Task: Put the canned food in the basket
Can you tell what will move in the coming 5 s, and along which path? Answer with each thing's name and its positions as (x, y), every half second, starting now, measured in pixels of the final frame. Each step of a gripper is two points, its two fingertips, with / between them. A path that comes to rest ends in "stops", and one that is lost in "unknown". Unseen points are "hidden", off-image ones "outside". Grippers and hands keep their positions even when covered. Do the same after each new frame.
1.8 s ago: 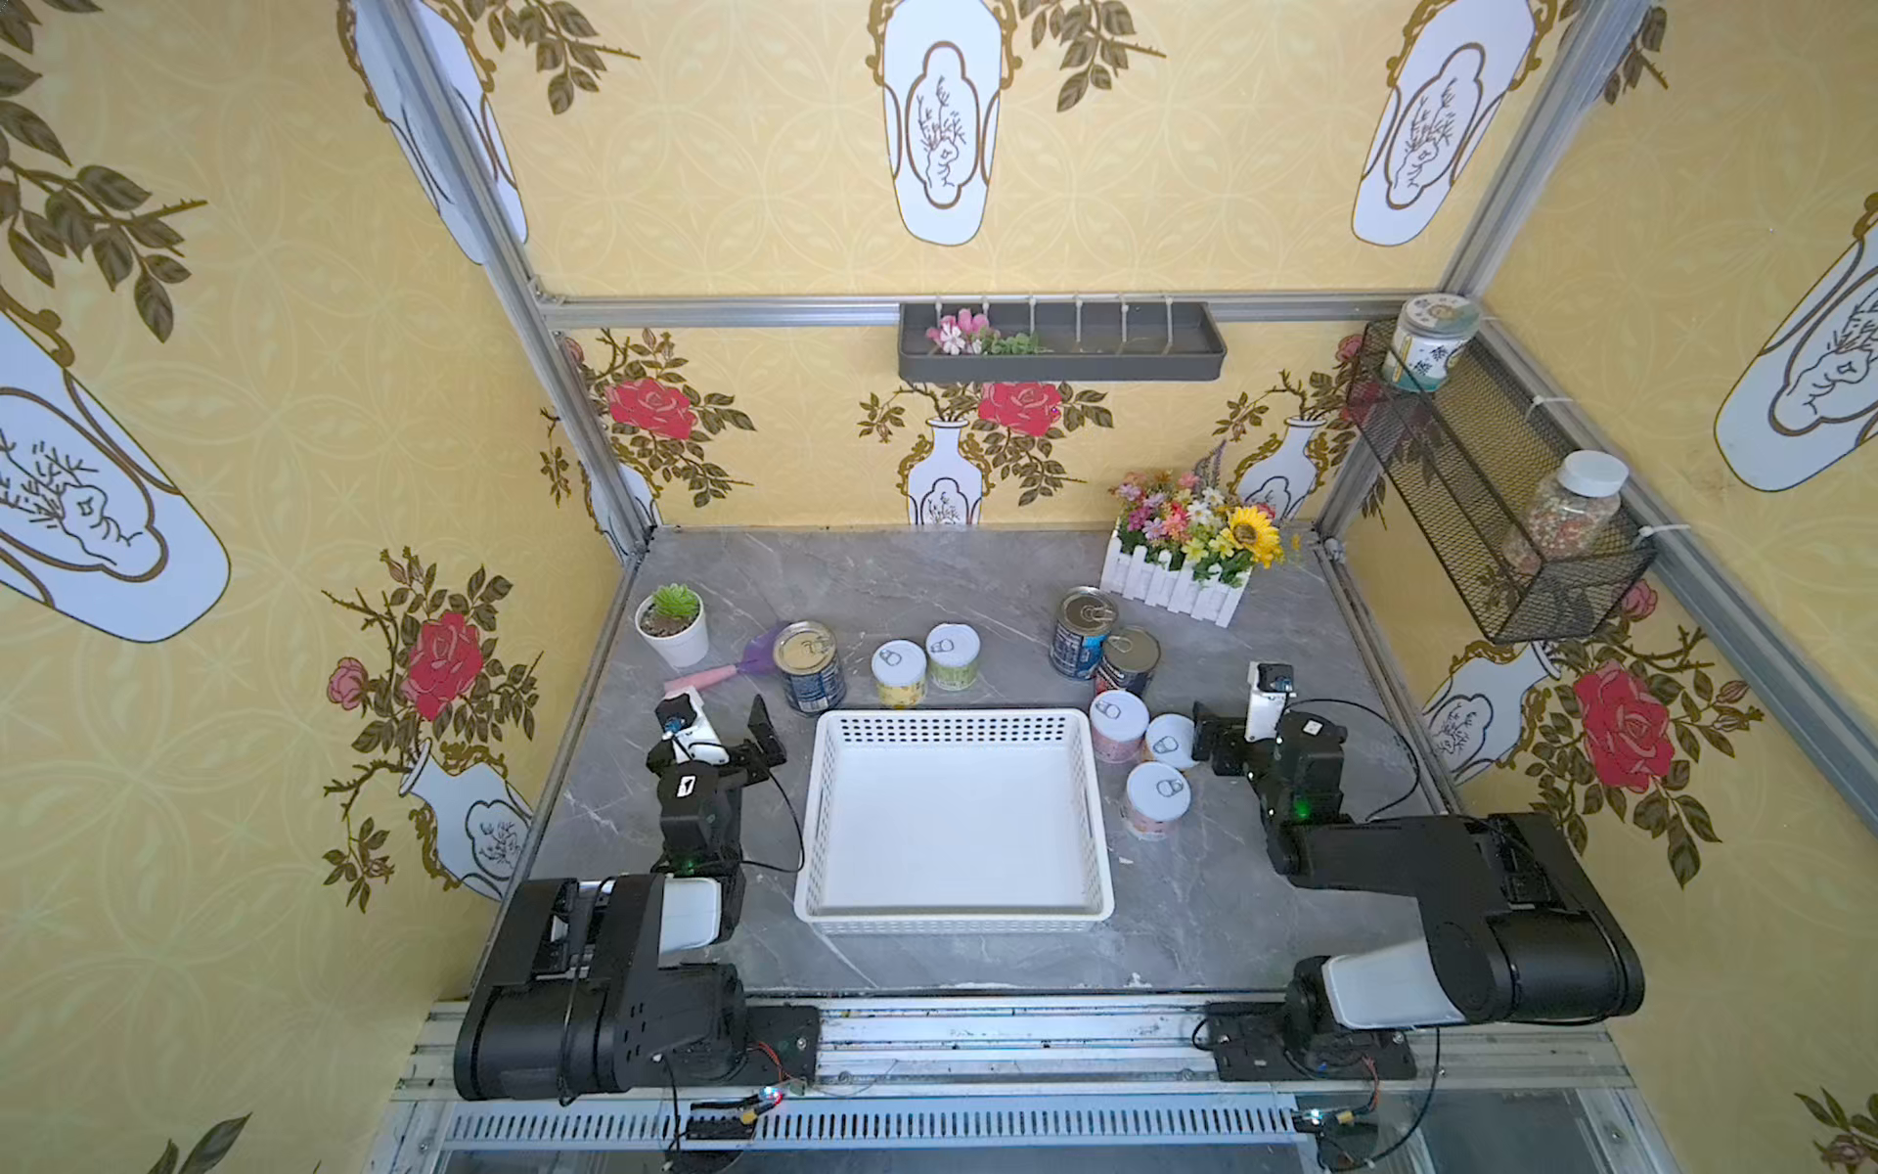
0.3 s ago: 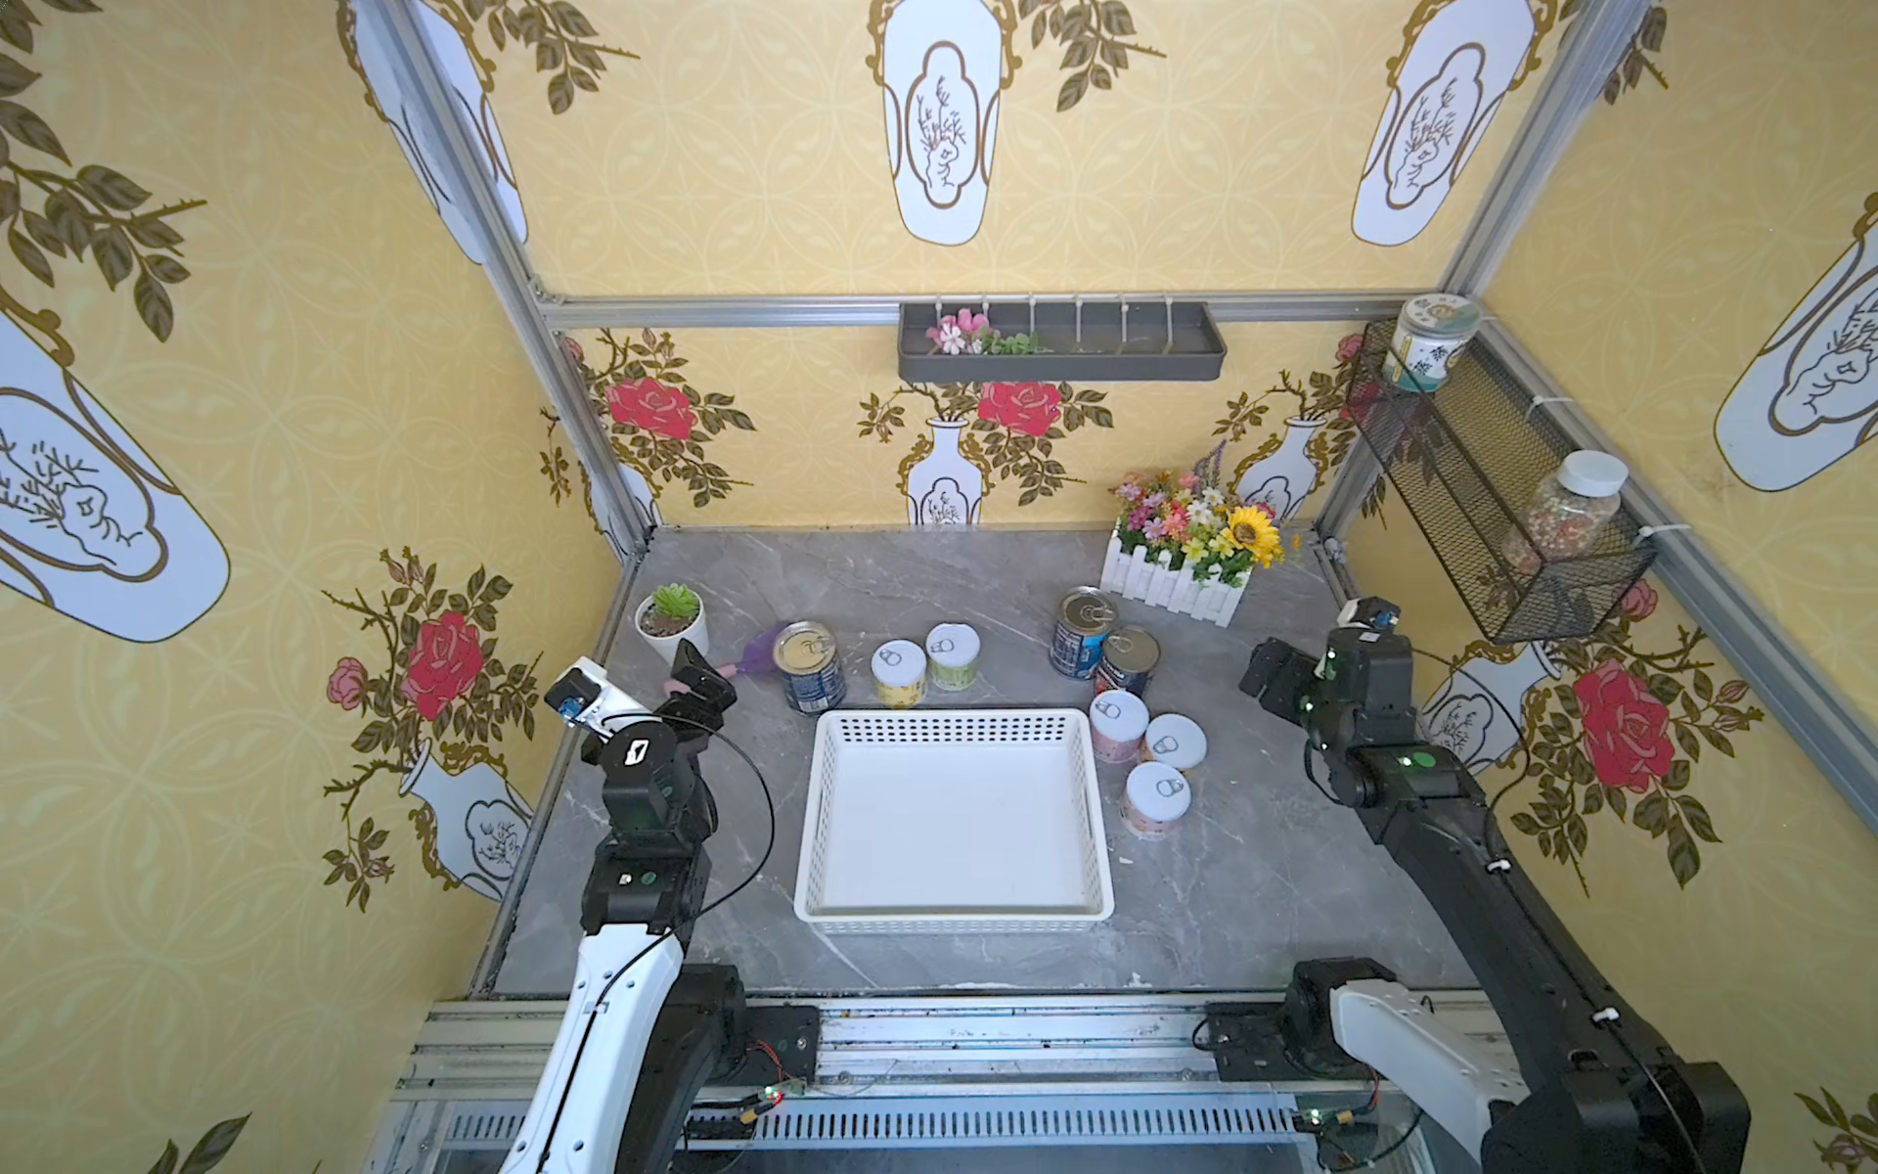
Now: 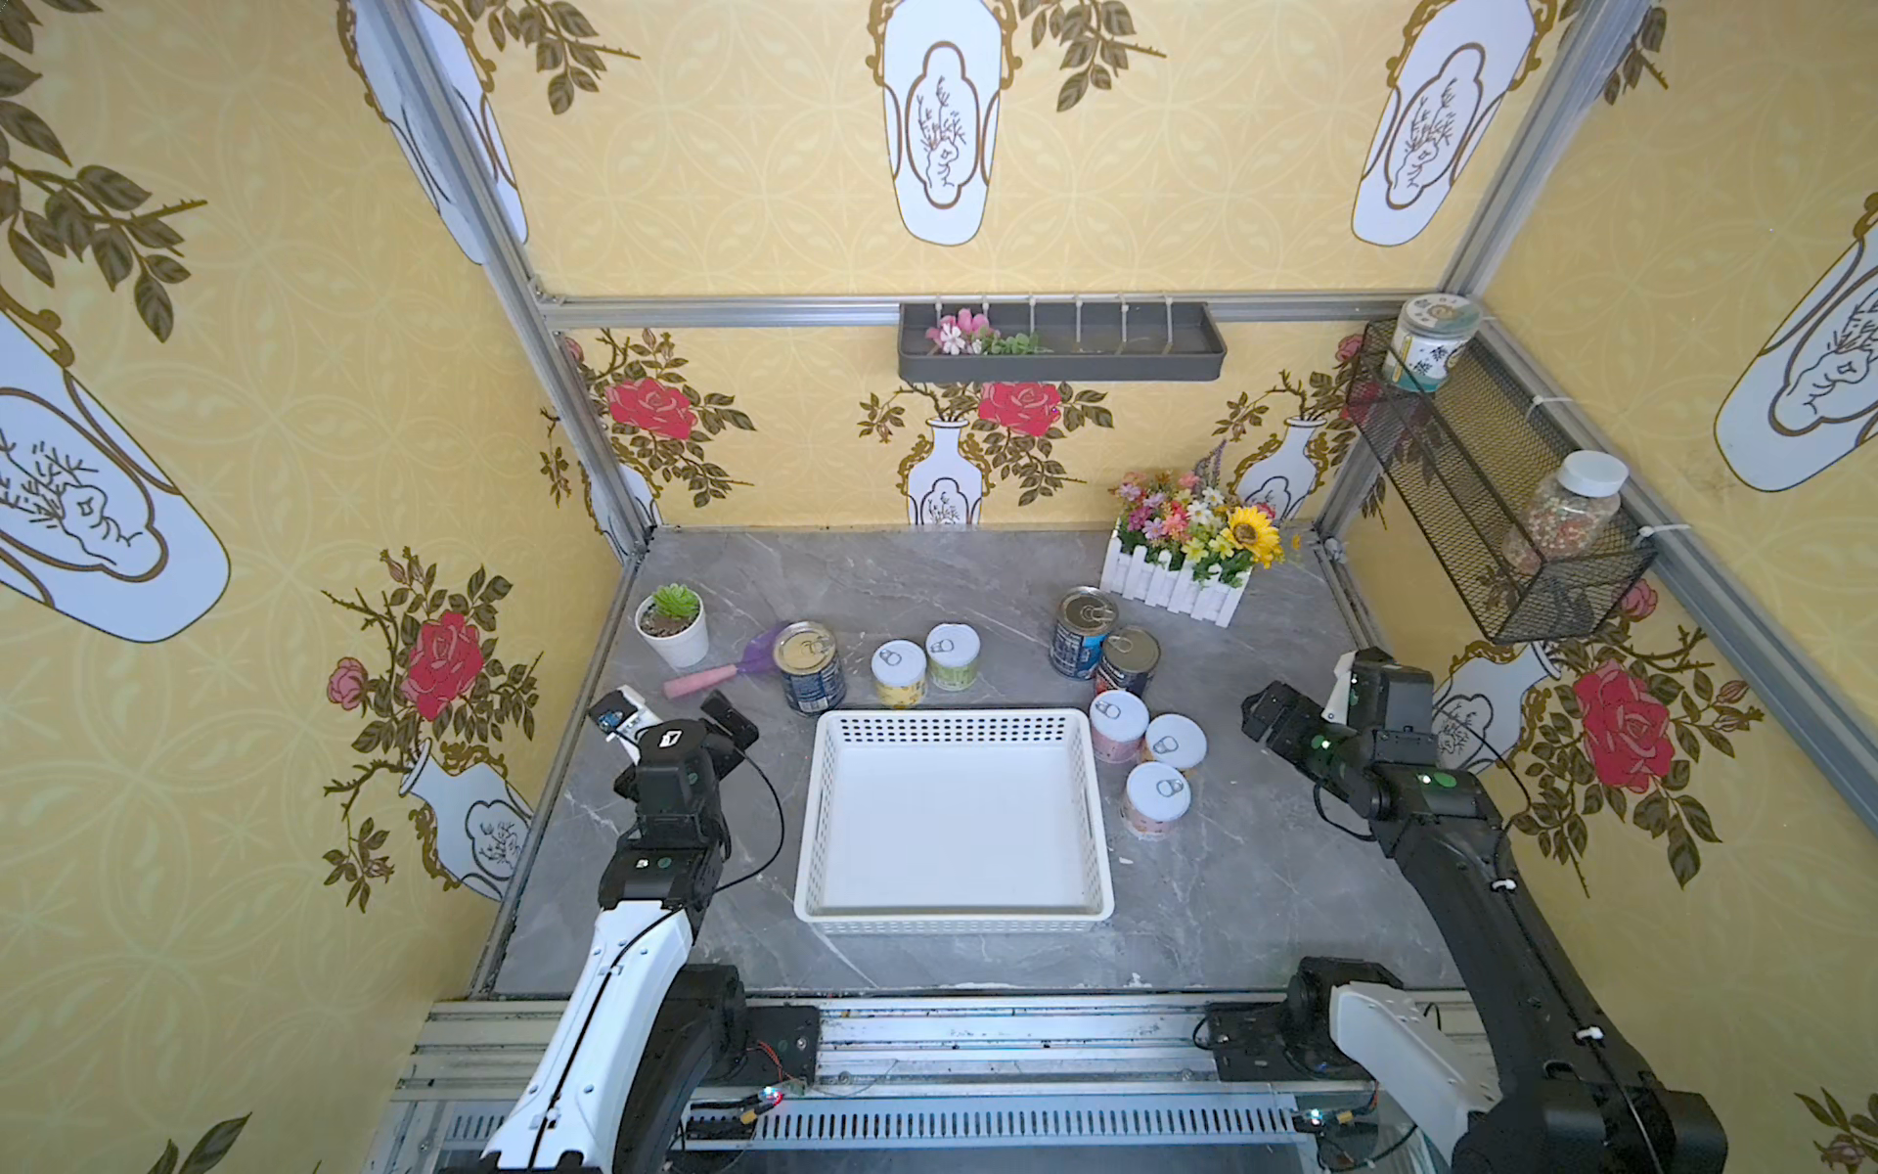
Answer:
small pink can with white lid: (1156, 798) (1156, 798) (1156, 798) (1154, 796) (1141, 786) (1127, 763) (1072, 771) (1029, 771) (1026, 764) stops
robot's left gripper: (653, 748)/(715, 694) (667, 770)/(718, 709) (716, 714)/(784, 671) (712, 727)/(784, 688) stops
robot's right gripper: (1243, 703)/(1305, 744) (1140, 758)/(1206, 777) (1116, 778)/(1190, 783) (1125, 789)/(1185, 791) (1124, 785)/(1183, 787) (1098, 750)/(1161, 744) (1043, 763)/(1106, 750) (996, 768)/(1055, 753) (1003, 750)/(1060, 740) (1003, 742)/(1060, 735) (1008, 726)/(1076, 719)

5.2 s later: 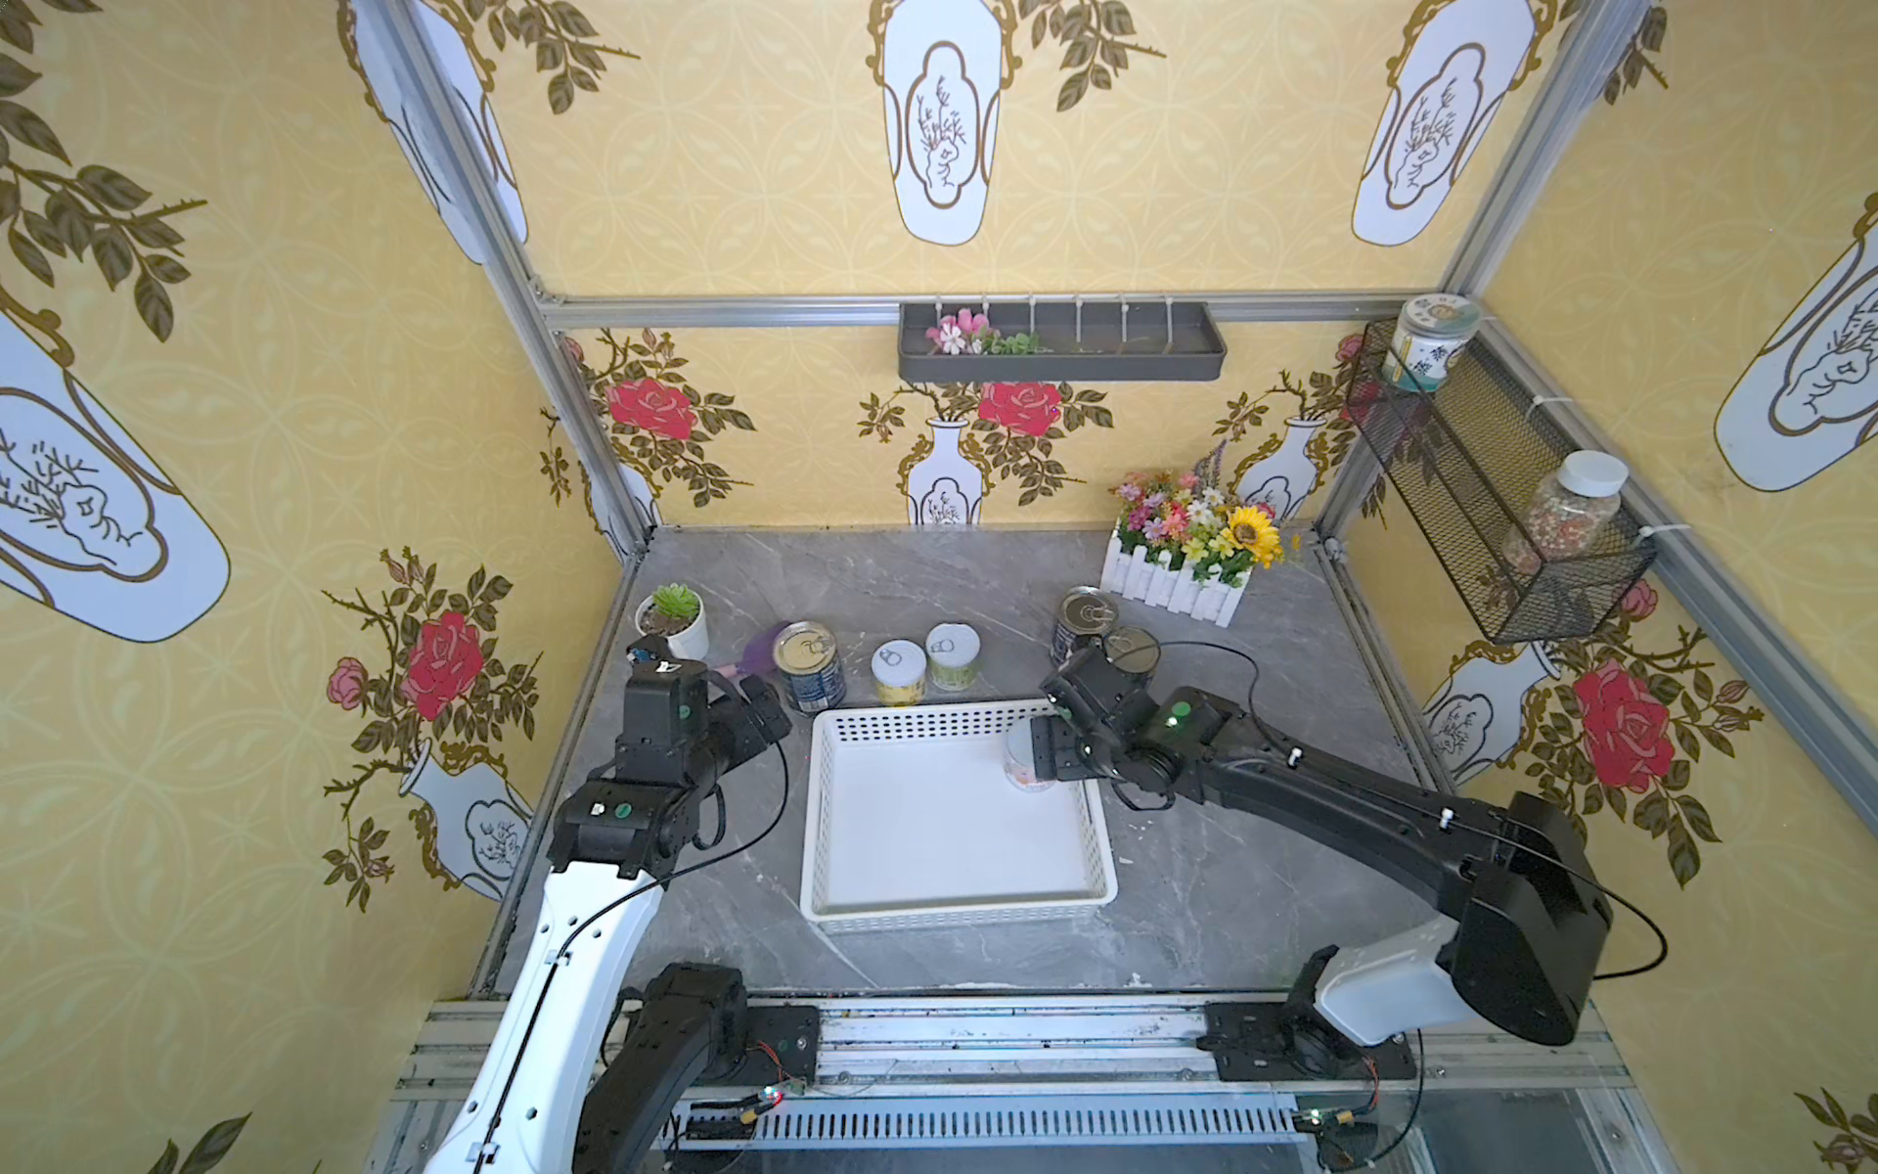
robot's right gripper: (1038, 746)/(1108, 739) (1068, 794)/(1116, 788) (1089, 806)/(1103, 804) (1109, 830)/(1119, 829) (1089, 830)/(1136, 830) (1108, 735)/(1189, 743) (1157, 735)/(1231, 749) (1139, 730)/(1210, 742) (1131, 736)/(1201, 747) stops

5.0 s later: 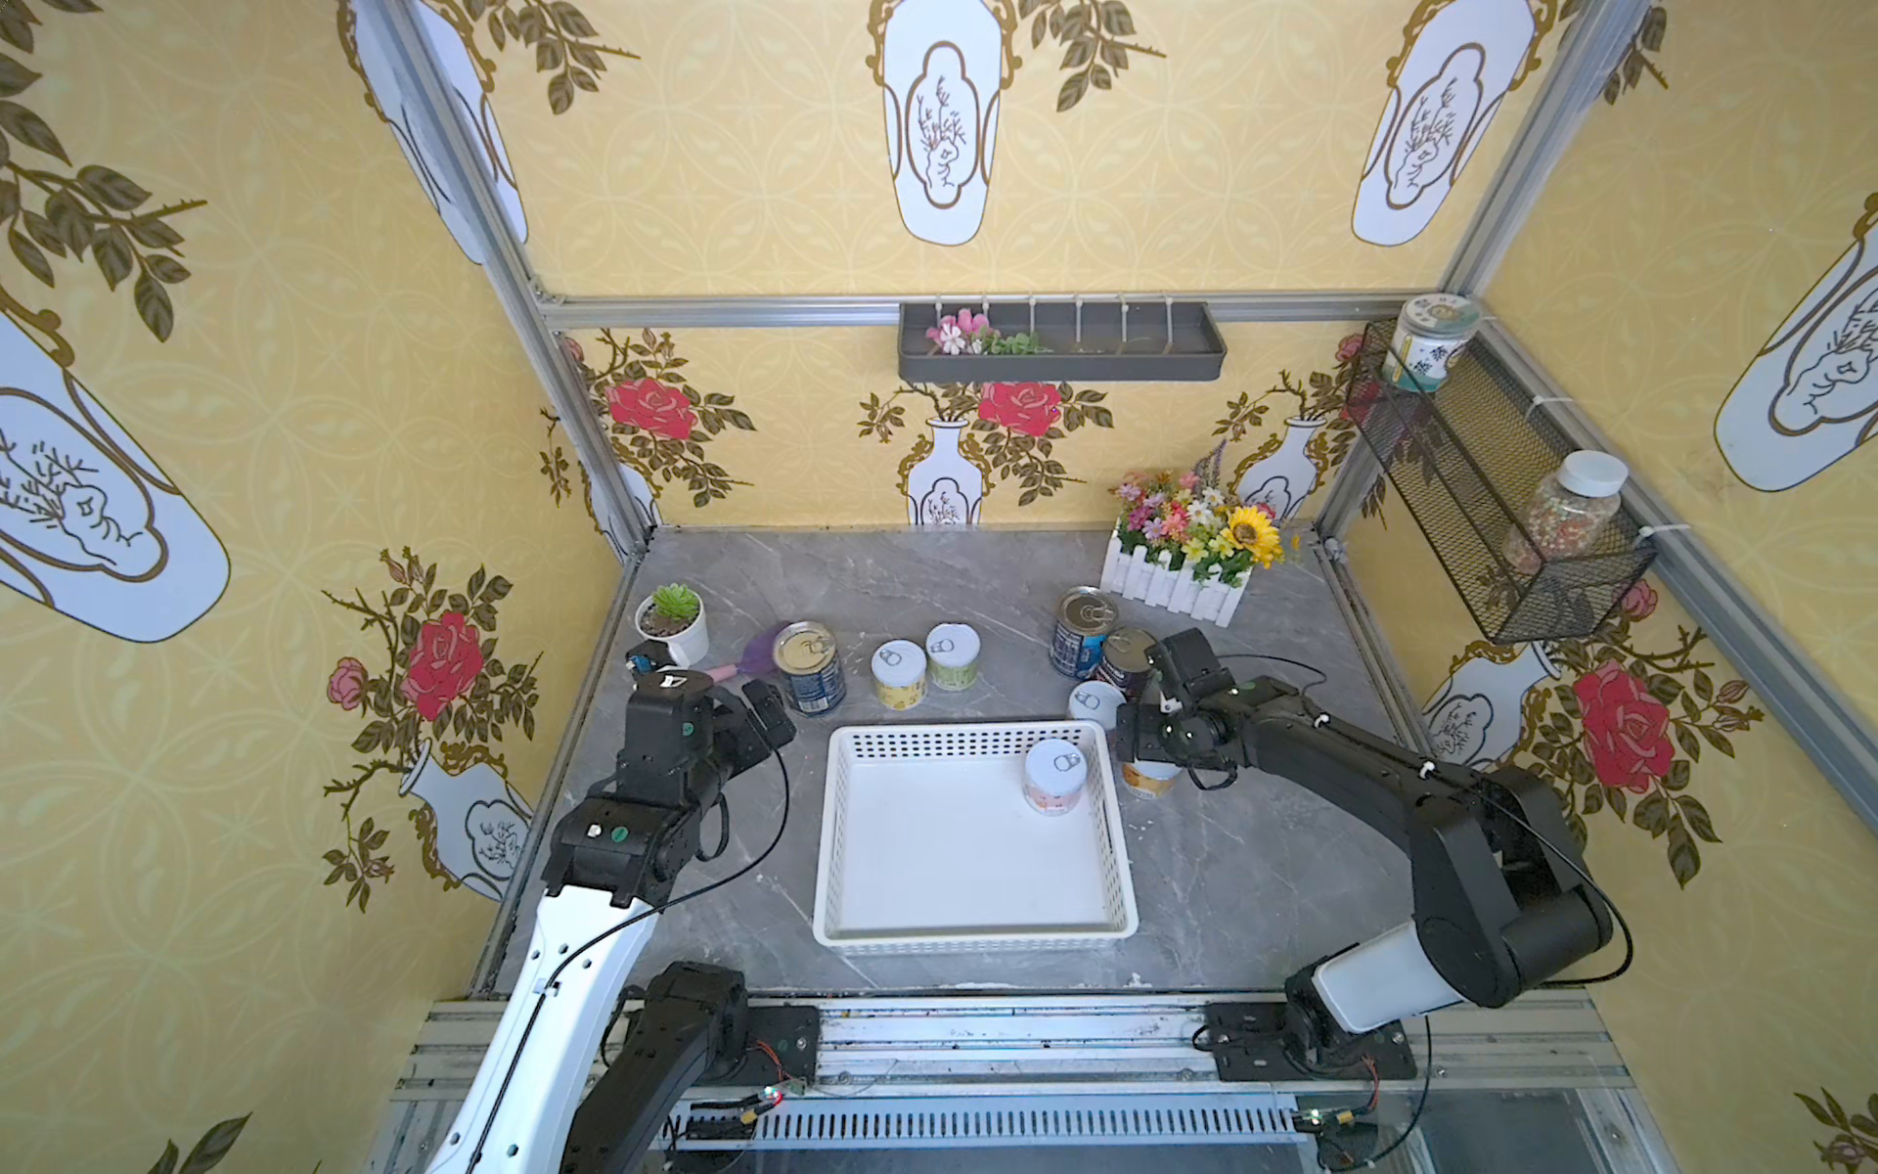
small orange can with white lid: (1150, 757) (1154, 753) (1159, 749) (1098, 745) (1012, 762) (987, 763) stops
robot's left gripper: (701, 733)/(776, 691) (701, 733)/(776, 691) (703, 733)/(777, 692) (702, 733)/(777, 692) (702, 733)/(777, 692) (703, 734)/(777, 693) (705, 734)/(779, 693) (705, 734)/(779, 693) (705, 734)/(779, 693) (709, 736)/(783, 695) (741, 621)/(813, 583)
robot's right gripper: (1122, 740)/(1192, 747) (1123, 742)/(1181, 744) (1133, 727)/(1193, 730) (1065, 726)/(1127, 717) (976, 750)/(1036, 733) (949, 748)/(1006, 731) (959, 749)/(1014, 734) (961, 750)/(1023, 733) (952, 723)/(1023, 704) (1068, 674)/(1148, 663) (1143, 636)/(1215, 652)

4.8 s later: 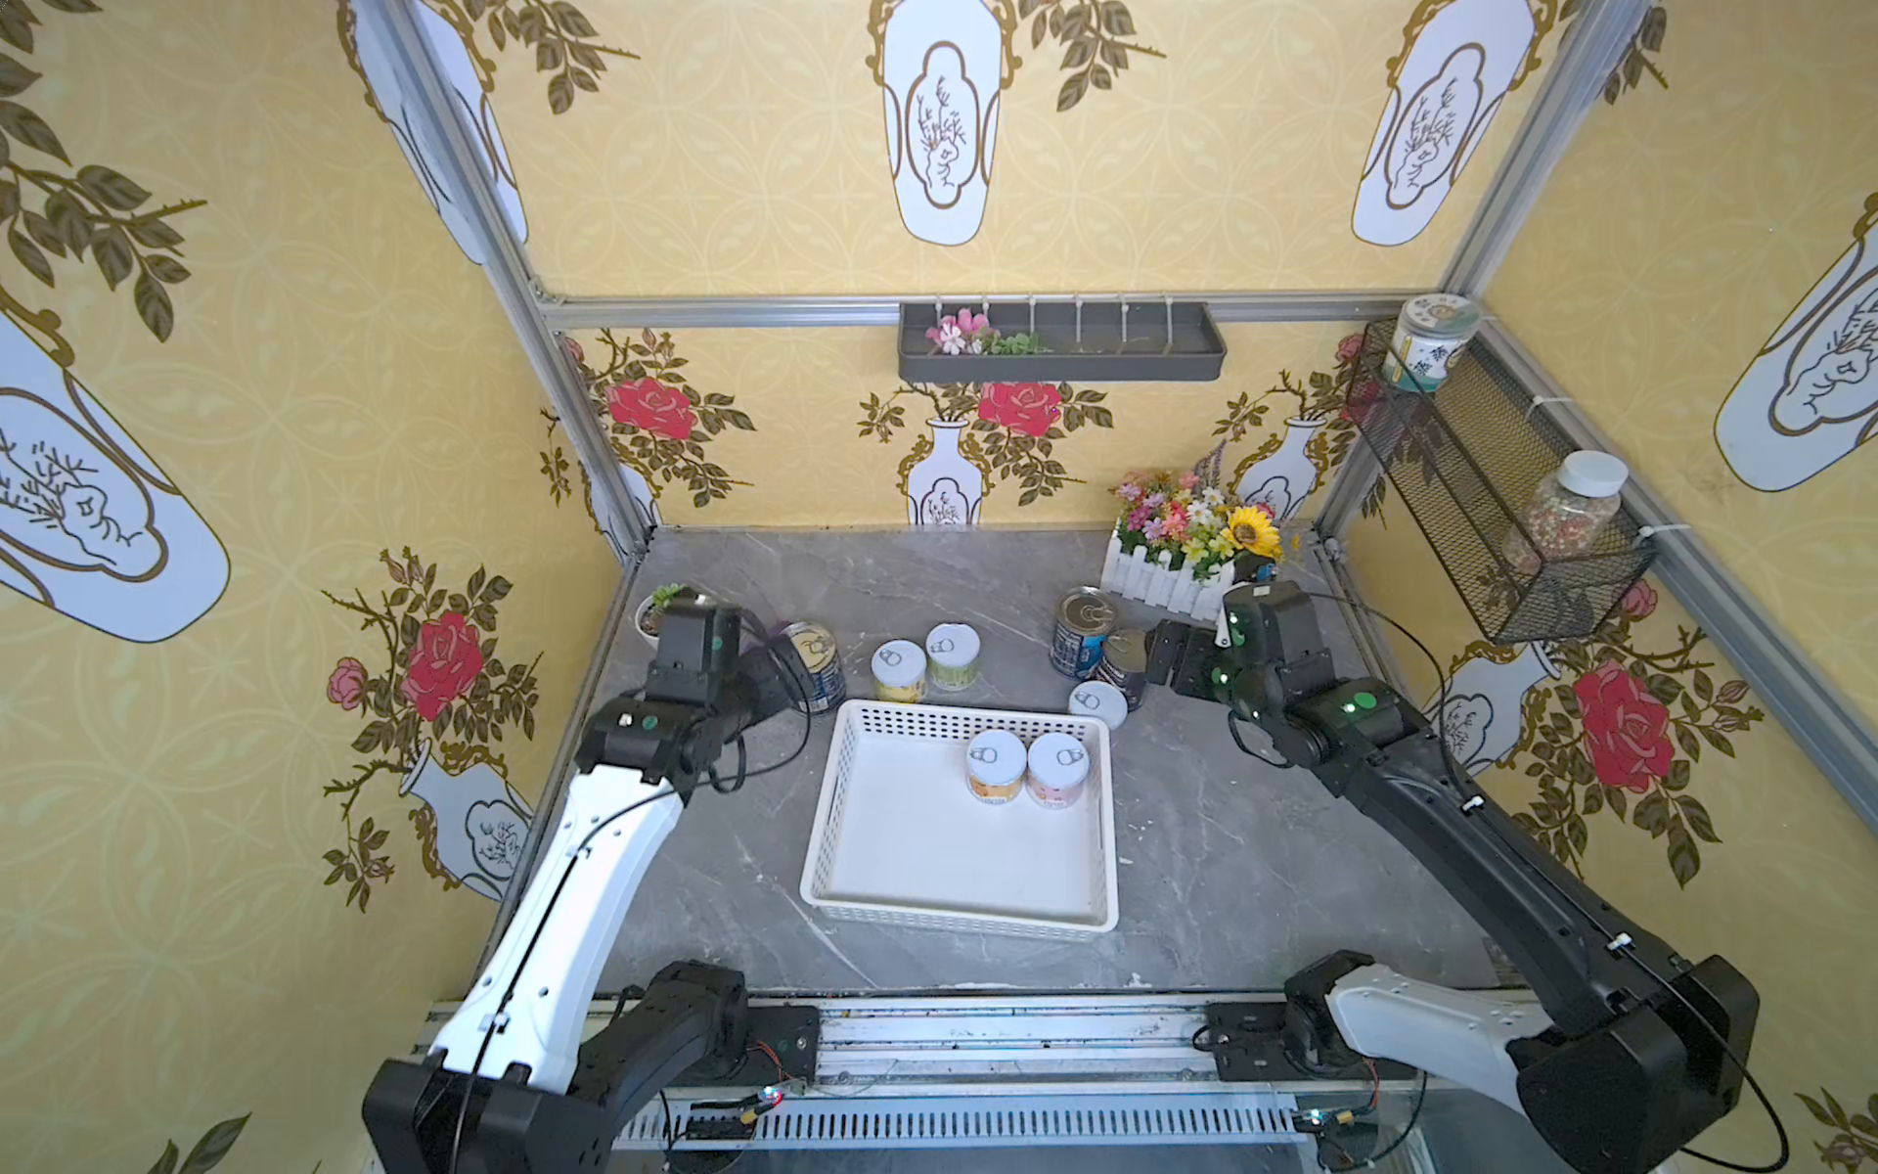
large blue can: (810, 666) (810, 666) (810, 666) (810, 666) (810, 666) (802, 666) (794, 669) (800, 659) (836, 676) (886, 698) (910, 735)
robot's left gripper: (726, 698)/(800, 659) (733, 641)/(802, 609) (760, 668)/(826, 639) (776, 669)/(842, 642) (776, 673)/(838, 651) (758, 668)/(826, 647) (754, 667)/(815, 649) (749, 653)/(815, 632) (763, 676)/(833, 656) (829, 688)/(892, 674) (861, 716)/(926, 713)
robot's right gripper: (1145, 639)/(1220, 654) (1142, 639)/(1214, 655) (1124, 645)/(1193, 660) (1118, 649)/(1186, 663) stops

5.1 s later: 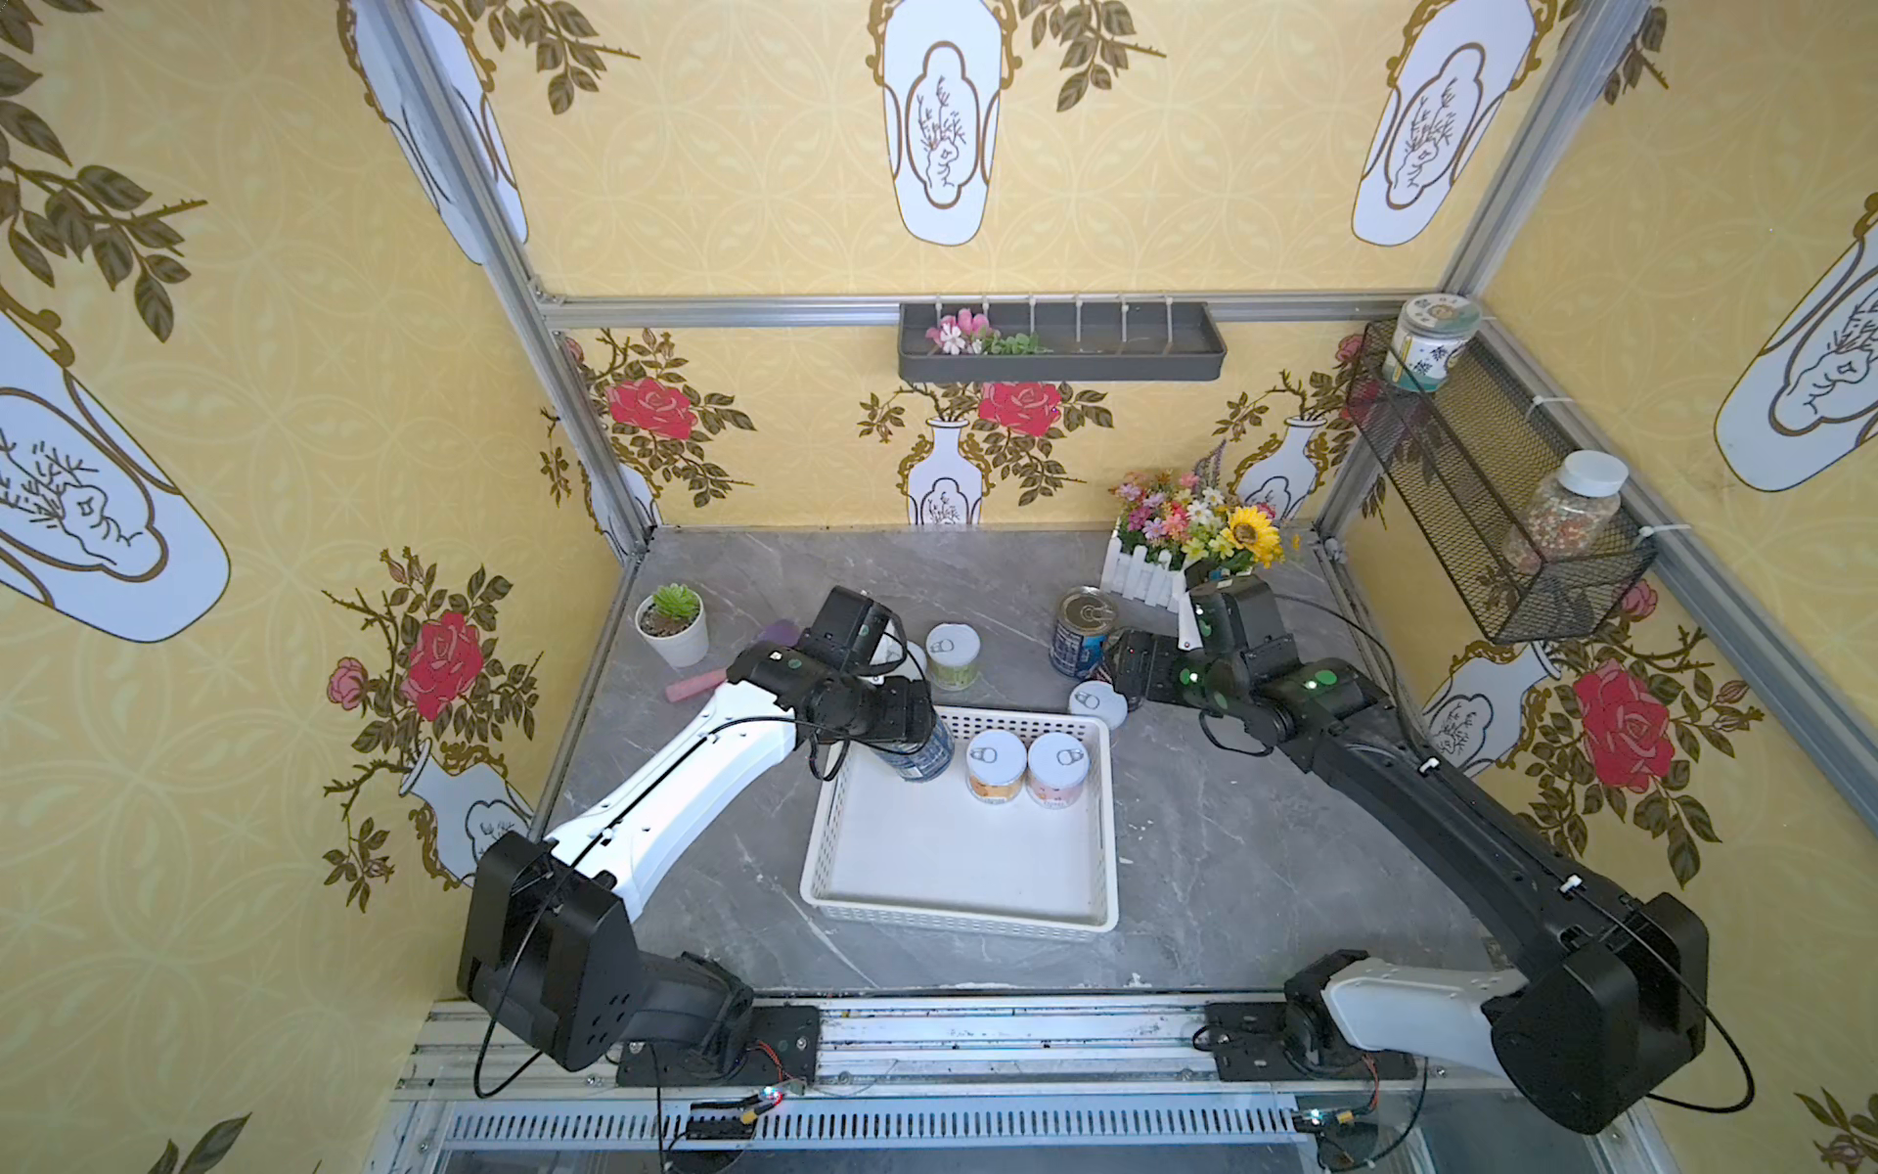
robot's left gripper: (865, 720)/(931, 718) (874, 731)/(940, 735) (885, 726)/(950, 736) (894, 725)/(958, 735) (901, 723)/(973, 734) (815, 660)/(895, 655) (647, 667)/(722, 622) (657, 670)/(727, 624) stops

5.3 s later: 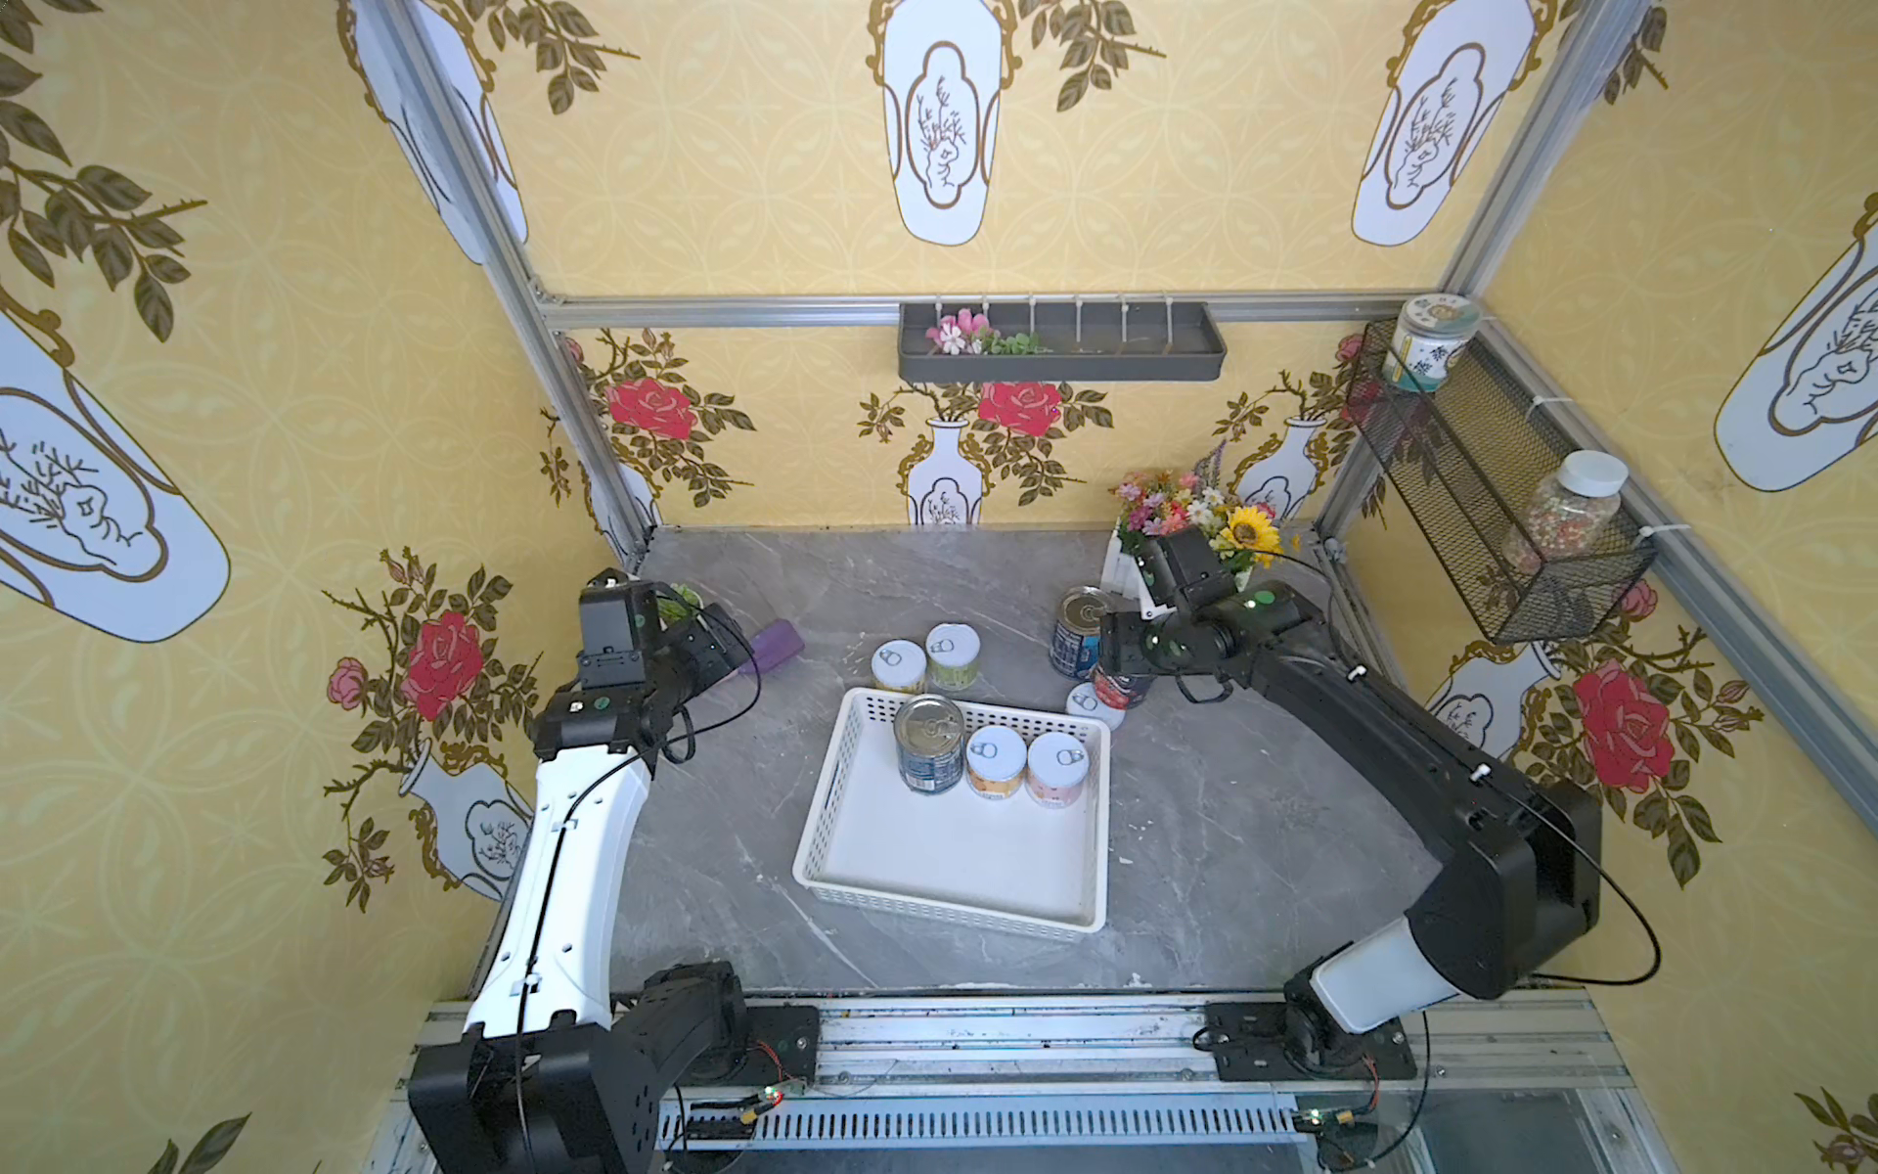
dark can with red tomato label: (1121, 669) (1056, 693) (952, 699) (892, 744) (868, 784) stops
robot's right gripper: (1103, 648)/(1163, 647) (1040, 673)/(1100, 661) (916, 681)/(979, 651) (869, 747)/(929, 710) (837, 788)/(892, 750) (845, 782)/(897, 749) (838, 772)/(891, 741) (830, 747)/(898, 709) (959, 658)/(1037, 632) (1128, 622)/(1199, 637) (1086, 597)/(1150, 610)

